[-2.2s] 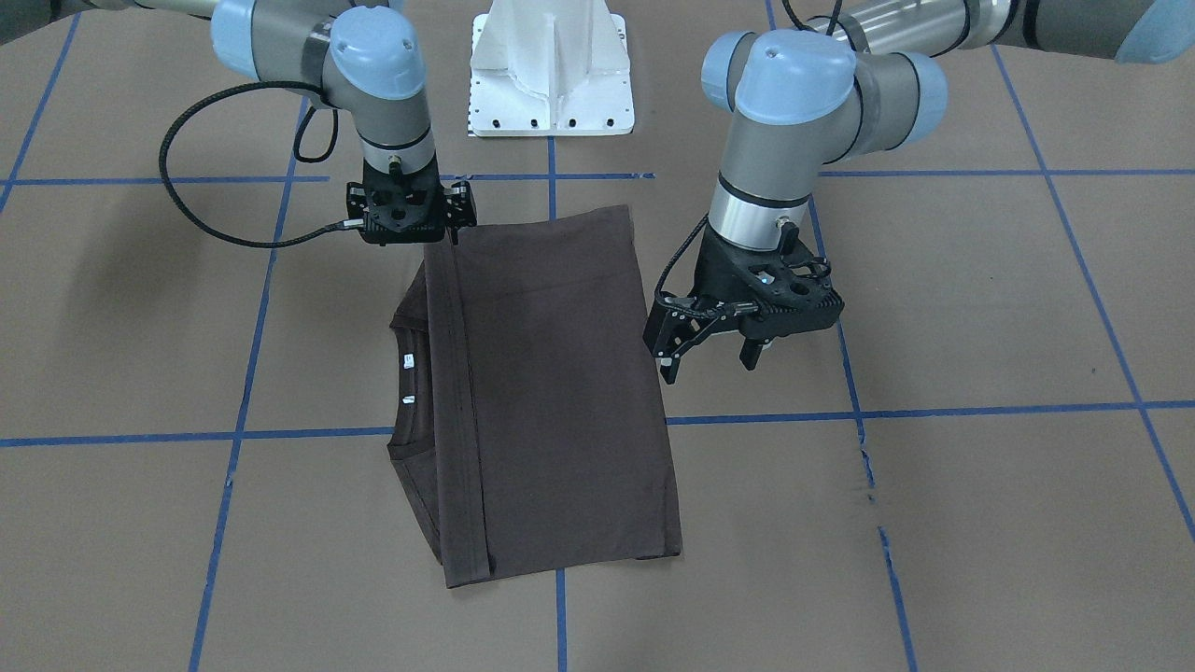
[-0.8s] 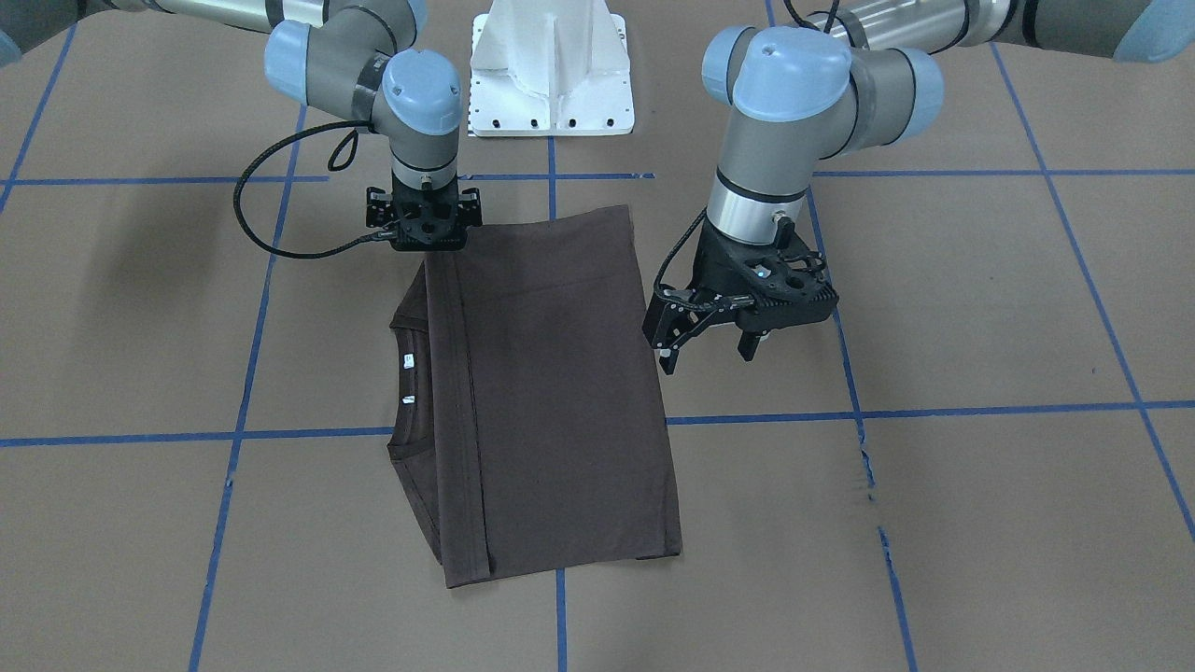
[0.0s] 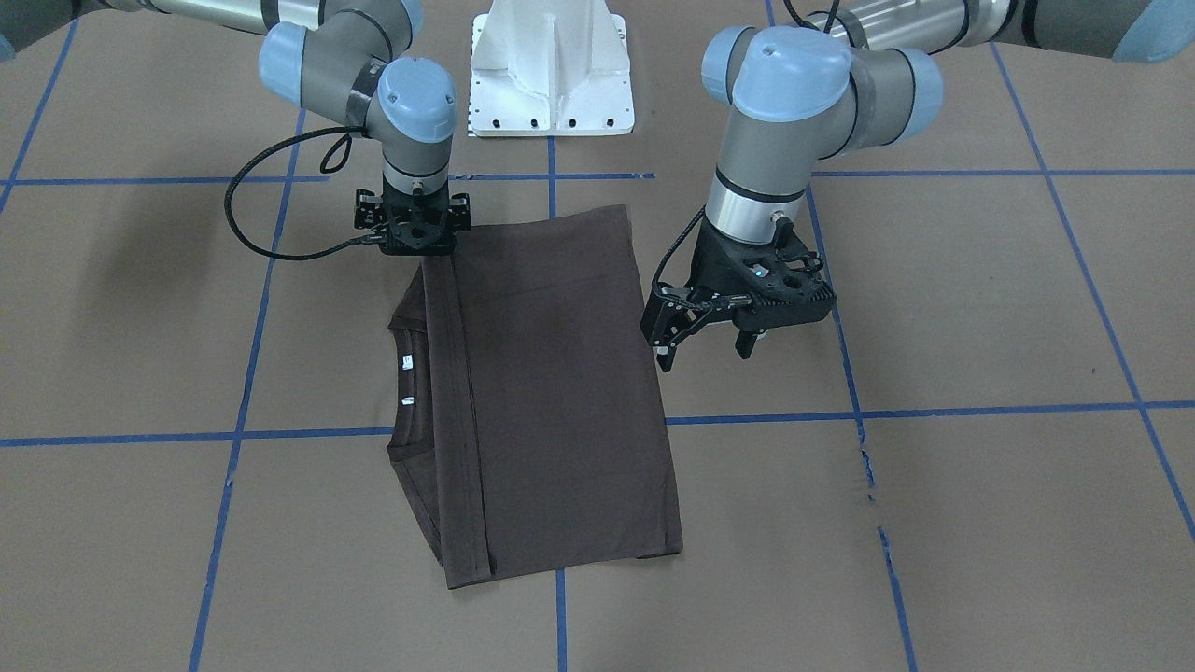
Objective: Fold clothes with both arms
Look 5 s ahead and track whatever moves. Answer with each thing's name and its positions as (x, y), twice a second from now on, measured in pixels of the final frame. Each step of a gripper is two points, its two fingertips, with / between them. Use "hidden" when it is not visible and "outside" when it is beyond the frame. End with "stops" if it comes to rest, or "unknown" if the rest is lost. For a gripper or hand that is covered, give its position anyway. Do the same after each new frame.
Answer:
dark brown T-shirt: (538, 396) (537, 396) (536, 396) (536, 396) (536, 396) (536, 396) (536, 396) (536, 396) (534, 395) (513, 388) (508, 386)
robot's left gripper: (737, 357)/(665, 367) (734, 355)/(661, 365) (731, 354)/(659, 364) (730, 351)/(658, 361) (731, 350)/(659, 359) (731, 349)/(659, 358) (734, 349)/(662, 358) (733, 349)/(662, 358) (728, 346)/(655, 354) (725, 333)/(651, 339) (726, 324)/(652, 328)
robot's right gripper: (438, 243)/(376, 241) (419, 253)/(356, 252) (387, 261)/(322, 260) (388, 260)/(320, 261) (454, 293)/(386, 298) (459, 312)/(394, 318) (453, 304)/(389, 308) (432, 309)/(367, 311) (373, 317)/(305, 317) (374, 323)/(301, 326) (448, 400)/(377, 407)

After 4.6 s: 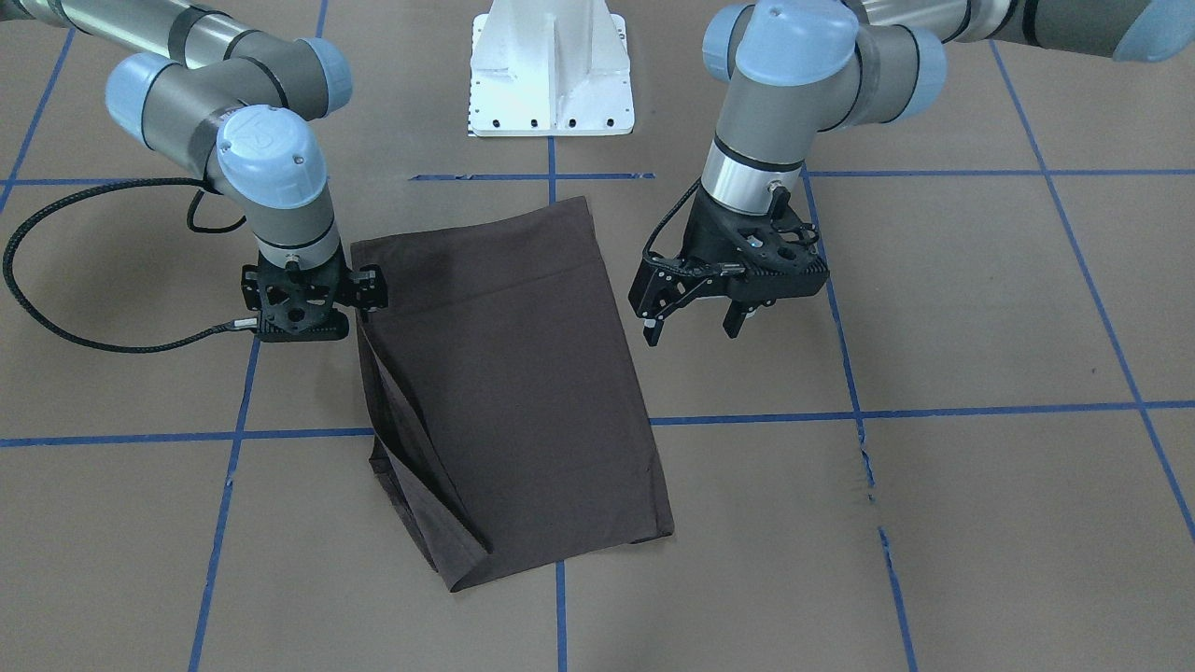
robot's right gripper: (396, 338)/(323, 342) (444, 411)/(373, 419) (420, 420)/(349, 430) (426, 411)/(356, 421) (422, 412)/(352, 422) (382, 433)/(309, 443) (306, 477)/(224, 488) (376, 469)/(297, 486) (433, 449)/(360, 467) (441, 481)/(368, 500) (410, 512)/(334, 529)

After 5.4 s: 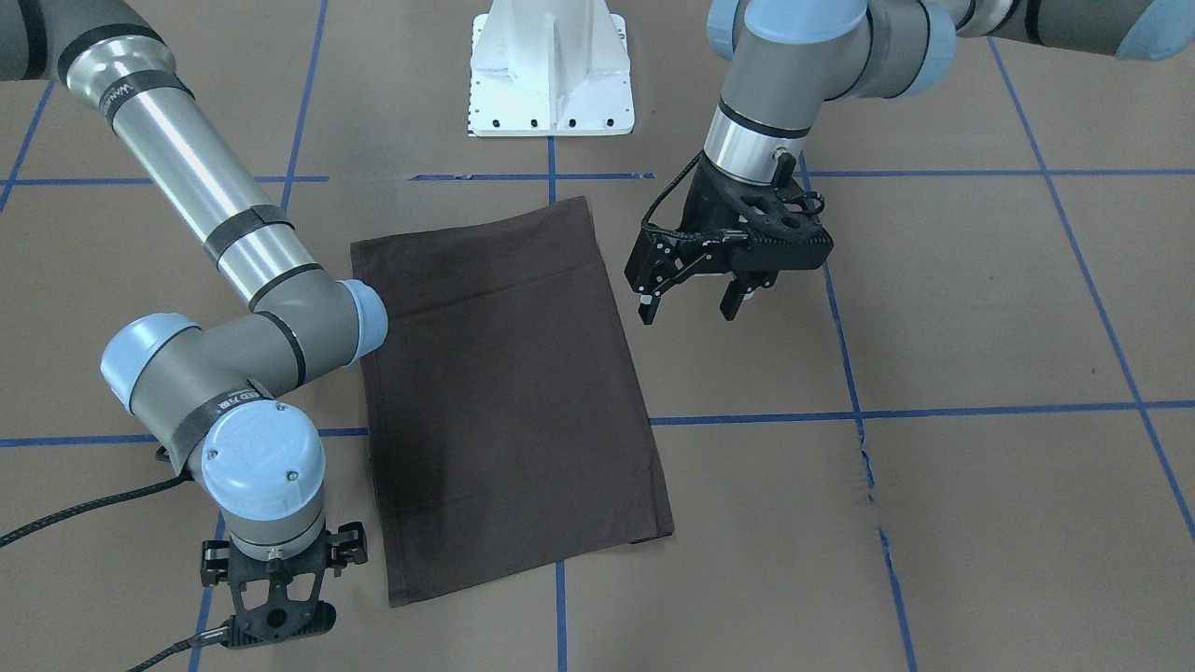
robot's left gripper: (722, 318)/(647, 321) (704, 287)/(639, 296) (633, 210)/(582, 226) (600, 195)/(552, 212) (594, 203)/(548, 222) (590, 198)/(549, 215) (583, 203)/(556, 216) (578, 209)/(562, 216) (575, 216)/(573, 217) (596, 203)/(594, 203) (601, 195)/(599, 196)
robot's right gripper: (339, 568)/(253, 582) (371, 533)/(286, 550) (370, 408)/(292, 421) (359, 355)/(284, 364) (360, 352)/(286, 361) (361, 352)/(286, 361) (361, 352)/(287, 361) (362, 352)/(288, 361) (365, 351)/(290, 359) (401, 332)/(334, 331) (446, 271)/(391, 255)

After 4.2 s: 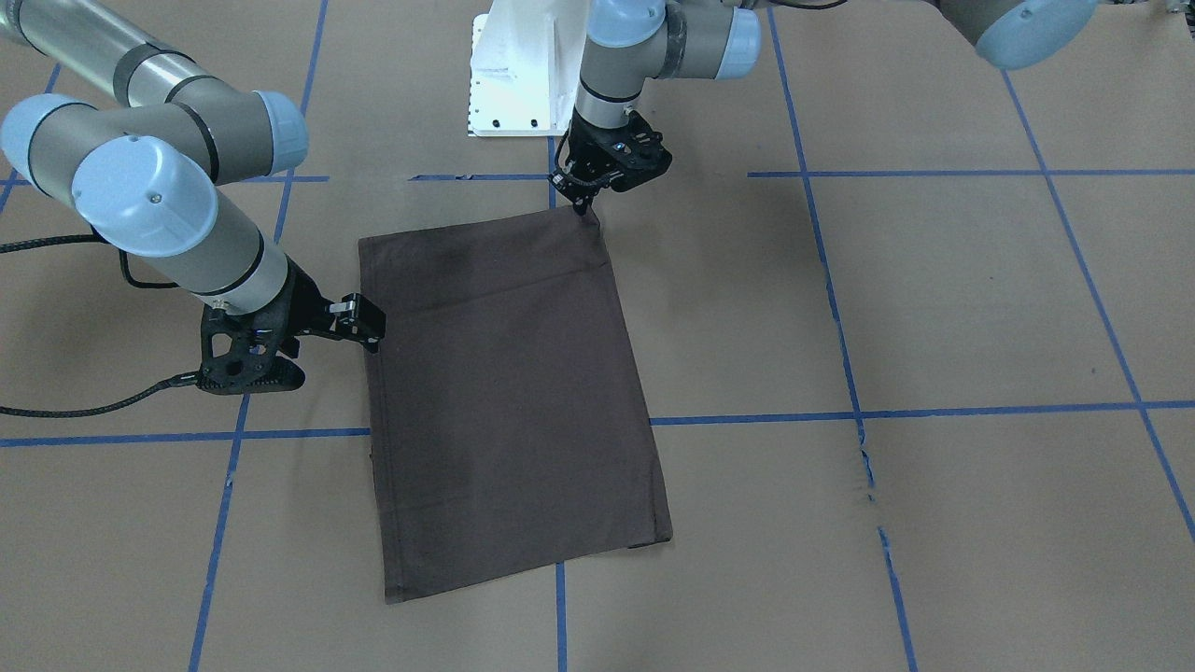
dark brown T-shirt: (506, 398) (510, 391) (513, 385) (517, 379) (517, 379) (517, 379) (517, 379) (515, 377) (514, 376) (516, 371) (522, 358)
robot's left gripper: (581, 213)/(580, 213) (601, 197)/(599, 198) (600, 195)/(598, 195) (599, 194)/(597, 195) (599, 194)/(597, 195) (599, 194)/(597, 194) (599, 194)/(597, 195) (598, 194)/(597, 195) (598, 194)/(596, 195) (596, 190)/(594, 191) (595, 157)/(593, 158)
robot's right gripper: (375, 346)/(302, 352) (426, 307)/(364, 299) (453, 257)/(404, 236) (441, 251)/(396, 226) (438, 246)/(392, 219) (441, 237)/(395, 211) (443, 235)/(403, 212) (442, 236)/(405, 215) (433, 235)/(419, 228) (436, 234)/(435, 233) (446, 212)/(445, 211)

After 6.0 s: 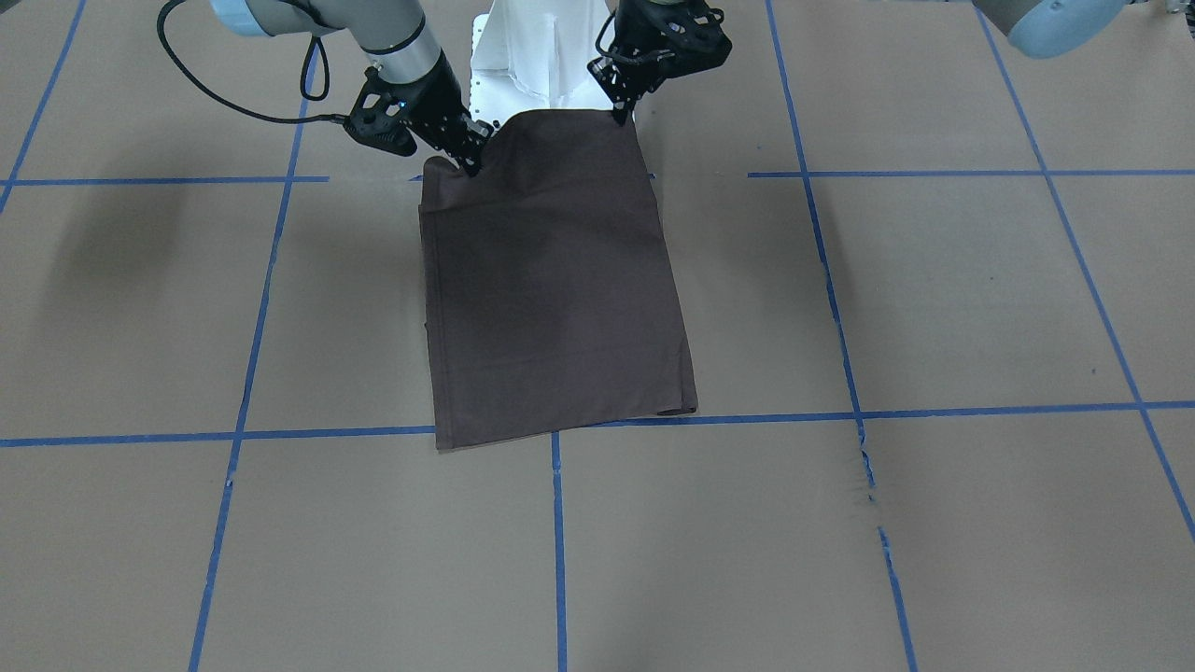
dark brown T-shirt: (553, 280) (555, 314) (557, 347) (558, 362) stops
robot's left gripper: (622, 124)/(620, 125) (646, 219)/(644, 220) (685, 387)/(677, 391) (771, 455)/(721, 473) (873, 441)/(803, 448) (1154, 403)/(1059, 396) outside outside outside outside outside
robot's right gripper: (475, 174)/(473, 174) (479, 263)/(478, 263) (482, 395)/(474, 391) (433, 466)/(384, 444) (294, 511)/(218, 494) (3, 470)/outside outside outside outside outside outside

